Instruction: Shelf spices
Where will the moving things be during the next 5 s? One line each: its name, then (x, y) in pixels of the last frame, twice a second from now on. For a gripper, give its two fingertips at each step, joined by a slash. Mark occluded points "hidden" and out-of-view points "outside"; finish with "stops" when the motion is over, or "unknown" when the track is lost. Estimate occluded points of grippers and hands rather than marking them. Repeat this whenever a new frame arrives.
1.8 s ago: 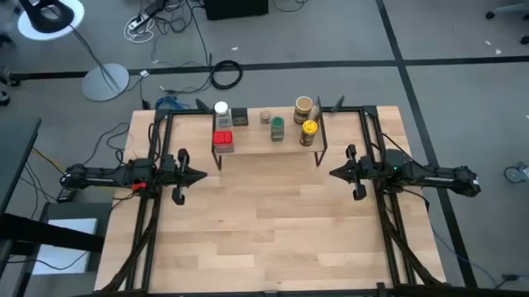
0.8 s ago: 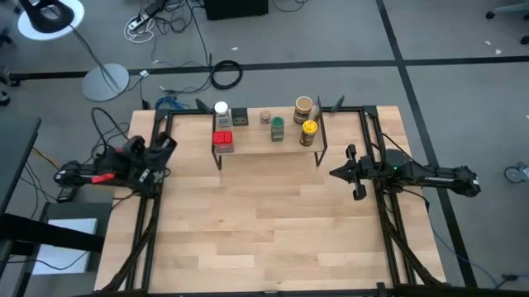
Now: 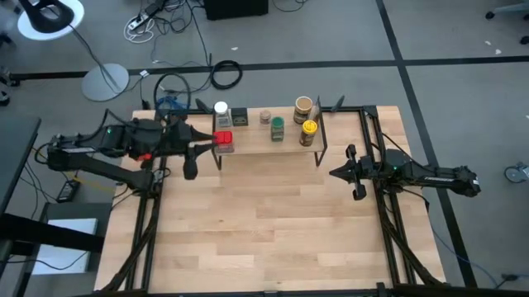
robot's left gripper: (217, 137)/(218, 144) (209, 133)/(213, 152) (216, 128)/(221, 150) (217, 131)/(221, 152) (218, 133)/(222, 155) (215, 130)/(220, 150) (217, 130)/(222, 150) (221, 118)/(228, 139) (221, 125)/(230, 143) (226, 130)/(233, 147) (227, 133)/(231, 144)
robot's right gripper: (330, 173)/(329, 172) (330, 173)/(329, 172) (330, 173)/(329, 172) (330, 173)/(329, 172) (353, 140)/(353, 140) (343, 133)/(343, 133) (327, 134)/(327, 133) (336, 128)/(336, 128) (343, 126)/(342, 126) stops

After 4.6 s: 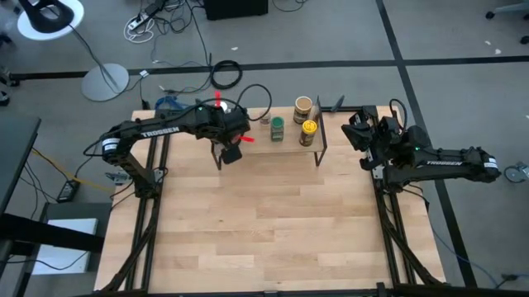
red-lidded spice tin: (231, 137) (231, 137) (248, 163) hidden hidden hidden hidden (244, 214) stops
robot's left gripper: (226, 130)/(233, 146) (226, 134)/(230, 144) (246, 149)/(248, 160) (252, 193)/(252, 205) (247, 201)/(247, 212) (244, 205)/(244, 216) (244, 205)/(244, 219) (248, 186)/(248, 202) (214, 128)/(222, 144) (206, 117)/(216, 132) (193, 104)/(208, 121)
robot's right gripper: (342, 126)/(342, 126) (342, 127)/(342, 126) (341, 127)/(341, 126) (340, 127)/(340, 127) (340, 128)/(340, 127) (340, 128)/(339, 128) (339, 128)/(339, 128) (337, 137)/(336, 137) (317, 143)/(317, 140) (308, 146)/(309, 133) (304, 142)/(314, 125)

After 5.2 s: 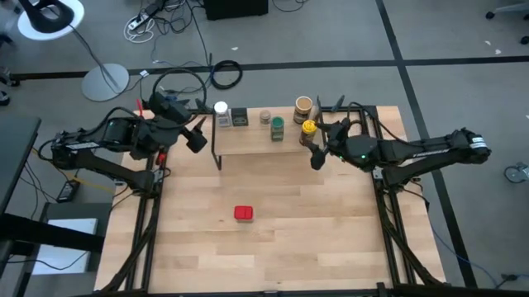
yellow-lidded spice jar: (308, 133) (308, 133) (308, 133) (305, 134) (298, 129) (298, 126) stops
robot's right gripper: (302, 138)/(314, 124) (302, 134)/(316, 122) (300, 133)/(315, 121) (300, 134)/(310, 125) (299, 135)/(306, 127) (299, 144)/(302, 139) (296, 147)/(310, 130) (293, 138)/(307, 125) (291, 132)/(305, 121) (289, 130)/(303, 120) (290, 126)/(304, 118)

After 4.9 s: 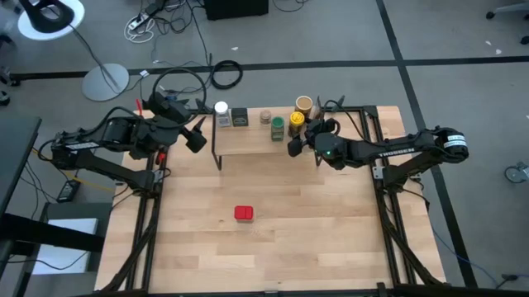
yellow-lidded spice jar: (296, 125) (297, 124) (296, 124) (295, 129) (297, 145) (298, 169) (293, 196) (287, 201) stops
robot's left gripper: (189, 100)/(205, 116) (189, 100)/(205, 116) (189, 100)/(205, 116) (189, 100)/(205, 116) (189, 101)/(206, 117) (189, 101)/(206, 117) (189, 101)/(206, 117) (190, 102)/(206, 118) (190, 102)/(206, 118) (198, 107)/(213, 124) (198, 104)/(214, 121)
robot's right gripper: (289, 127)/(303, 118) (290, 123)/(303, 115) (288, 123)/(299, 116) (287, 125)/(296, 118) (287, 139)/(296, 131) (293, 171)/(299, 161) (287, 199)/(291, 188) (282, 203)/(286, 192) (281, 204)/(287, 190) (277, 201)/(282, 186) (285, 153)/(297, 140)

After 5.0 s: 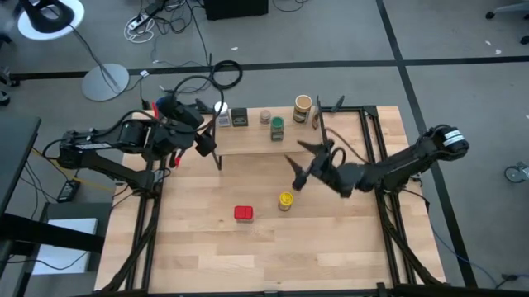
green-lidded spice jar: (277, 129) (277, 129) (277, 129) (276, 132) (275, 141) (276, 161) (284, 177) (292, 184) (301, 191) (306, 191) (307, 192)
robot's right gripper: (285, 153)/(297, 140) (278, 134)/(291, 118) (268, 133)/(280, 117) (268, 127)/(276, 118) (268, 136)/(275, 127) (265, 162)/(272, 152) (282, 178)/(290, 168) (295, 183)/(303, 176) (299, 190)/(306, 182) stops

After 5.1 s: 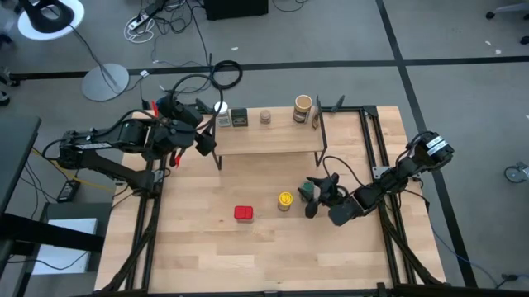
white-lidded spice jar: (222, 115) (222, 115) (222, 115) (222, 115) (222, 115) (222, 115) (223, 114) (223, 113) (221, 113) (219, 115) (222, 132)
robot's left gripper: (198, 104)/(214, 121) (198, 104)/(214, 121) (204, 108)/(219, 125) (210, 114)/(224, 130) (219, 108)/(227, 123) (215, 95)/(224, 111) (221, 99)/(231, 114) (223, 104)/(232, 117) (222, 108)/(227, 116) (220, 105)/(224, 114) (226, 133)/(228, 144)
robot's right gripper: (298, 189)/(306, 178) (294, 187)/(303, 173) (302, 162)/(313, 152) (313, 128)/(326, 123) (310, 132)/(321, 127) stops

